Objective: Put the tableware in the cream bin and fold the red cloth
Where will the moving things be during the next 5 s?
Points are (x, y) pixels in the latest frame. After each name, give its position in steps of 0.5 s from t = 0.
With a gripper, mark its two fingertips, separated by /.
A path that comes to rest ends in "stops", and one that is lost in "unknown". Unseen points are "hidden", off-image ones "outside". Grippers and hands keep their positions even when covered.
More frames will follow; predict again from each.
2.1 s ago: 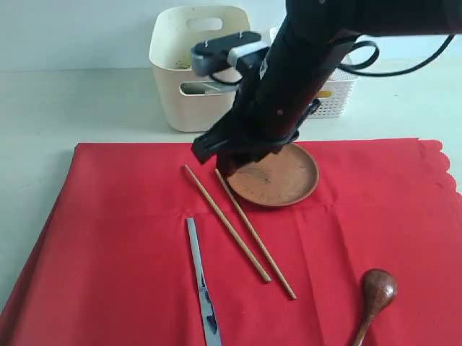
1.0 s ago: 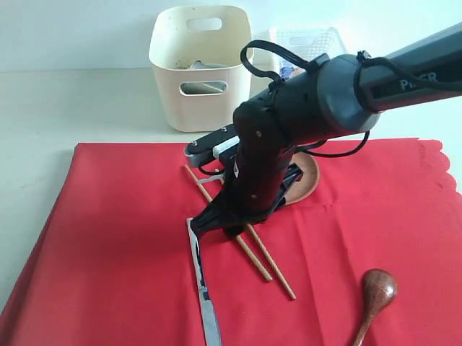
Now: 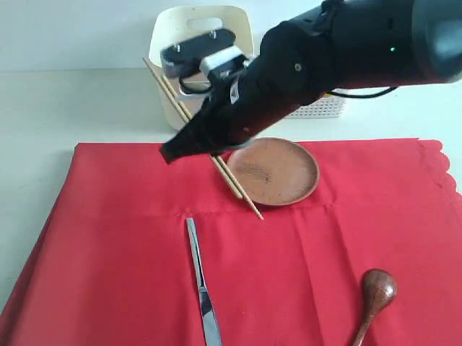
wooden chopstick: (193, 129) (193, 1) (204, 6) (206, 9) (232, 70) (232, 70) (232, 70) hidden hidden hidden (232, 70)
wooden chopstick: (213, 149) (198, 6) (208, 12) (210, 17) (235, 68) (235, 68) (235, 68) hidden hidden hidden (235, 68)
metal table knife: (203, 288) (203, 288) (203, 288) (203, 288) (203, 288) (203, 288) (203, 288) (203, 288) (203, 288) (215, 285) (222, 270)
right gripper: (166, 156)/(208, 150) (160, 1)/(193, 0) (193, 0)/(206, 1) (198, 0)/(208, 2) (185, 0)/(198, 6) outside (188, 119)/(221, 134) (148, 213)/(186, 215) (132, 252)/(178, 245) (137, 270)/(186, 257) (140, 267)/(192, 250)

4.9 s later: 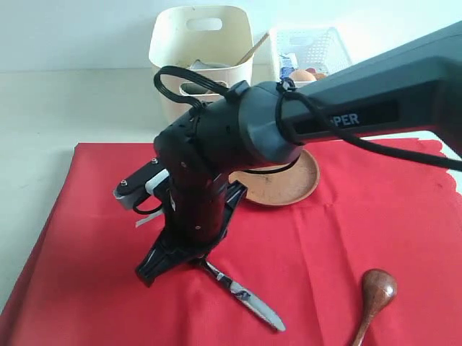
wooden chopstick: (232, 70) (232, 70) (232, 70) (232, 70) (232, 70) (232, 70) (225, 69) (189, 66) (178, 67) stops
wooden chopstick: (235, 68) (235, 68) (235, 68) (235, 68) (235, 68) (235, 68) (230, 67) (204, 64) (210, 66) (215, 68) (215, 68)
metal table knife: (228, 283) (196, 216) (165, 148) (146, 89) (177, 60) (207, 31) (215, 32) (220, 65) (222, 71) stops
right gripper: (144, 279)/(196, 262) (121, 219)/(172, 200) (98, 158)/(148, 138) (88, 101)/(136, 81) (132, 55)/(171, 48) (176, 9)/(206, 14) (185, 0)/(212, 7) (185, 0)/(206, 6) outside outside (297, 124)/(313, 155)

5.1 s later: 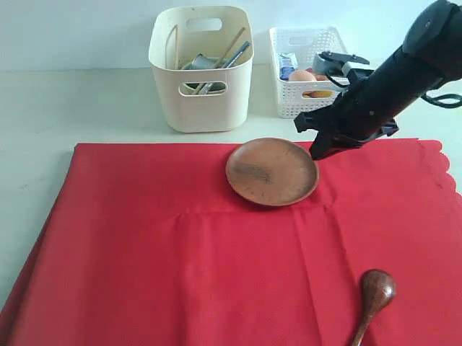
brown wooden plate: (272, 172) (272, 172) (269, 173) (261, 175) (246, 139) (222, 48) (211, 29) (207, 58) (204, 75) stops
right gripper: (297, 124)/(313, 155) (302, 125)/(310, 159) (299, 130)/(303, 163) (293, 131)/(293, 166) (284, 97)/(286, 128) (265, 32)/(273, 48) (250, 7)/(261, 19) (237, 8)/(251, 25) (228, 8)/(243, 28) (267, 12)/(277, 29) (342, 47)/(349, 56)

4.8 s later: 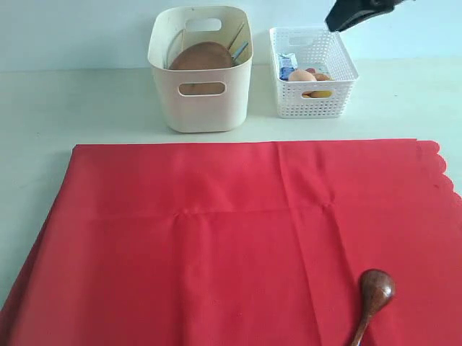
dark wooden spoon: (370, 314) (370, 314) (370, 314) (370, 314) (363, 313) (352, 311) (308, 251) (257, 177) (185, 39) (196, 12) (192, 17)
right gripper: (328, 22)/(335, 30) (362, 85)/(371, 96) (398, 227)/(382, 213) (430, 329)/(382, 308) (430, 345)/(378, 325) (413, 345)/(367, 314) (352, 298)/(324, 258) (280, 239)/(274, 191) (193, 115)/(205, 61) outside (155, 8)/(190, 16)

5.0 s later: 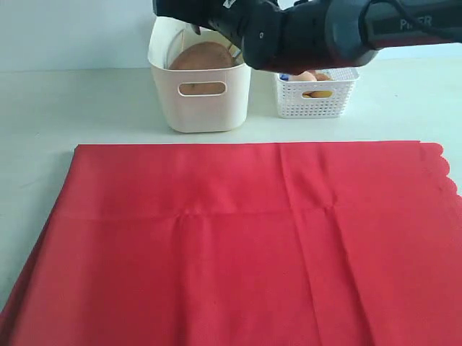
dark wooden spoon: (192, 14) (192, 48) (192, 82) stops
red cloth: (247, 245) (247, 245) (247, 245) (247, 245) (247, 245) (247, 245) (247, 245) (247, 245) (247, 245) (240, 245) (207, 244)
right gripper: (155, 9)/(191, 16) (153, 5)/(188, 13) (151, 2)/(185, 11) (230, 16)/(256, 34) (305, 37)/(323, 62) (315, 87)/(335, 108) (324, 137)/(346, 154) (333, 180)/(356, 194) (332, 177)/(355, 191) (331, 174)/(354, 189) (328, 181)/(352, 194)
left gripper: outside outside outside outside outside outside outside (30, 211)/(13, 228) (54, 222)/(29, 240) (63, 228)/(35, 246) (18, 192)/(7, 202)

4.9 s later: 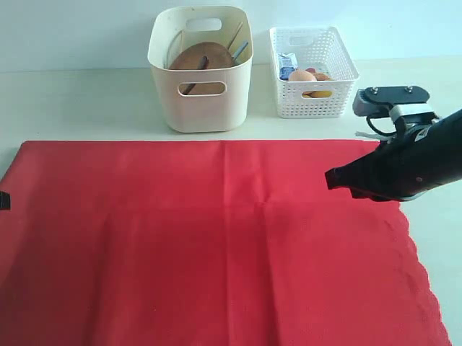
red cloth: (206, 245) (207, 235) (252, 231) (295, 232) (303, 236) (303, 239) (304, 238) (305, 238) (312, 237) (317, 236) (317, 236)
right gripper: (328, 180)/(352, 194) (326, 185)/(352, 198) (395, 90)/(410, 103) outside outside outside outside (351, 98)/(390, 110) (355, 89)/(394, 103) (369, 81)/(403, 97) (390, 74)/(415, 93)
left gripper: (9, 201)/(0, 210) (77, 132)/(56, 144) (229, 126)/(194, 132) (385, 163)/(338, 163) (414, 172)/(381, 190) (401, 205)/(377, 230) (403, 269)/(373, 283) (404, 333)/(369, 335) (360, 344)/(333, 341) (362, 341)/(336, 334) (402, 336)/(372, 327)

